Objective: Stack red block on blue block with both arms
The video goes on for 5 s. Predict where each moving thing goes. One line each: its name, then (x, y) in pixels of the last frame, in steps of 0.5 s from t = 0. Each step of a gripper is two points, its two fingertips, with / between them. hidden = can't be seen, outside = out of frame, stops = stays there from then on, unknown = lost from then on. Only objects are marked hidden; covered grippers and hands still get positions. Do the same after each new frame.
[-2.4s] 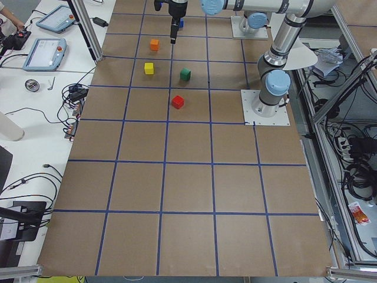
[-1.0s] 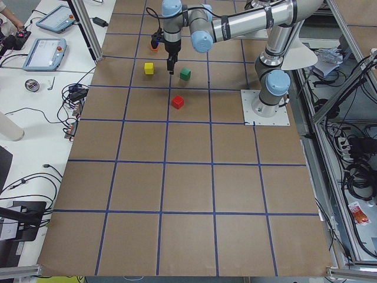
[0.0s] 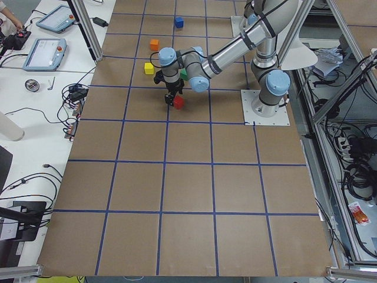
red block: (178, 102) (177, 102) (175, 101) (172, 93) (173, 78) (173, 63) (172, 56) stops
robot's left gripper: (173, 106)/(181, 95) (176, 110)/(183, 99) (175, 108)/(179, 102) (167, 99)/(171, 93) (165, 73)/(167, 67) (174, 61)/(175, 55) (174, 62)/(174, 57) (173, 63)/(173, 56) (167, 57)/(168, 46) (168, 48)/(171, 37) (175, 43)/(178, 32)
robot's right gripper: outside outside outside outside outside outside outside outside outside outside (174, 10)/(176, 2)

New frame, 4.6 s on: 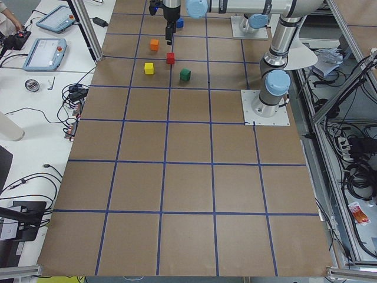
robot's left gripper: (170, 45)/(174, 34) (175, 43)/(178, 32) stops
robot's right gripper: outside (173, 14)/(175, 6) (171, 33)/(172, 24) (171, 48)/(172, 39) (171, 56)/(172, 47) (172, 61)/(173, 52) (173, 62)/(174, 54) (172, 59)/(172, 54) (169, 39)/(170, 34) (173, 16)/(174, 11) (178, 9)/(178, 4)

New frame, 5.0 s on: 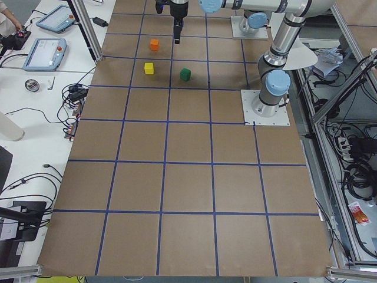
robot's right gripper: (178, 8)/(178, 4) (180, 8)/(179, 4) (182, 12)/(181, 8) (183, 14)/(181, 10) (182, 14)/(180, 10) (180, 17)/(179, 12) (181, 17)/(179, 13) (182, 18)/(181, 14) (183, 19)/(181, 14) (182, 14)/(180, 7) outside

